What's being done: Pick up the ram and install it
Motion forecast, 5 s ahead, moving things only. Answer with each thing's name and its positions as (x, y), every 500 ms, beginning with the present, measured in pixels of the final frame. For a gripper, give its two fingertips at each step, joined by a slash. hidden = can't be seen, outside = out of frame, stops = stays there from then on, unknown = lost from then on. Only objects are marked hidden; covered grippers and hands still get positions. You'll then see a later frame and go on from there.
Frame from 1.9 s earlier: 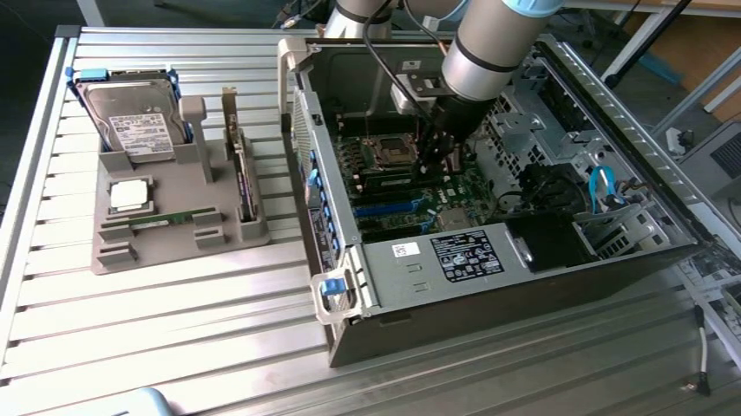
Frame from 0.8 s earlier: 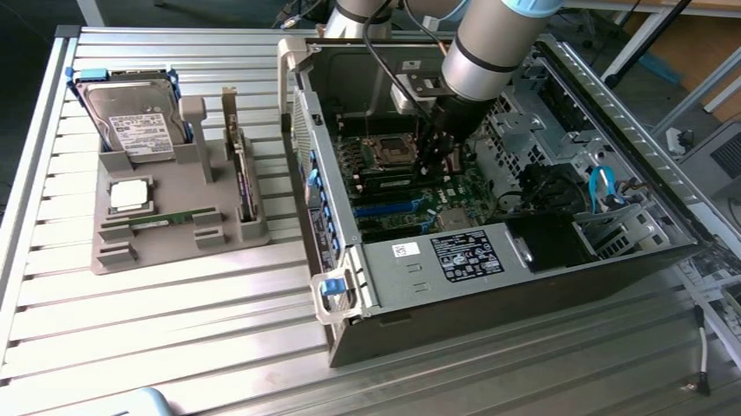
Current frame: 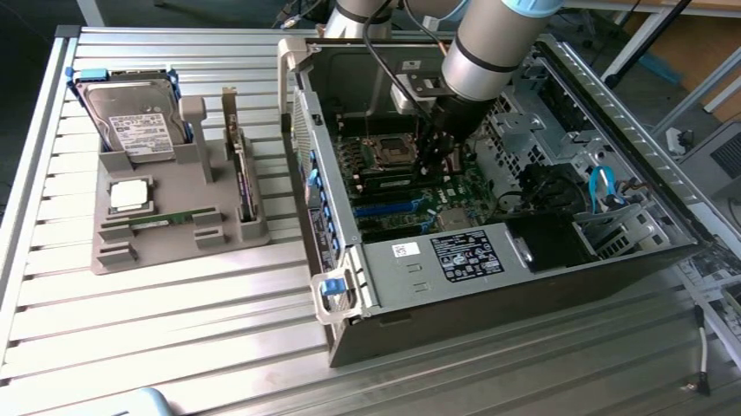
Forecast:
gripper: (418, 173)/(420, 178) (419, 171)/(421, 176) (420, 168)/(422, 173) (422, 165)/(424, 170) (423, 161)/(425, 166) (425, 157)/(428, 162) (427, 153)/(429, 158) (429, 148)/(432, 153) (431, 144)/(434, 149) (433, 140)/(435, 145) (435, 136)/(437, 141)

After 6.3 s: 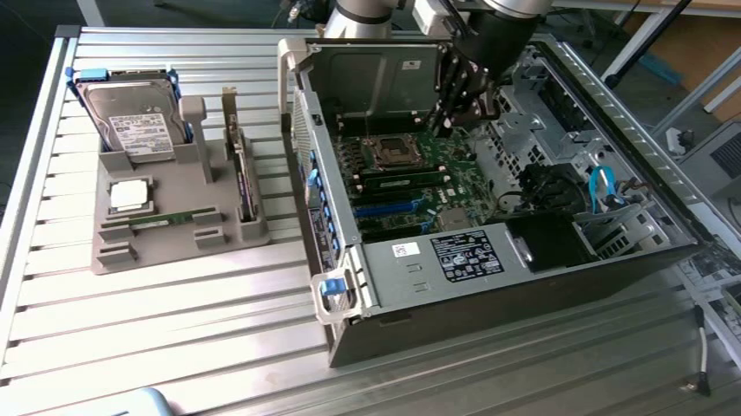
gripper: (439, 128)/(441, 133) (439, 128)/(442, 133) (439, 128)/(442, 133) (439, 128)/(442, 133) (441, 130)/(441, 130) (441, 130)/(441, 130) (443, 130)/(443, 130) (451, 129)/(451, 129) (457, 129)/(457, 129) stops

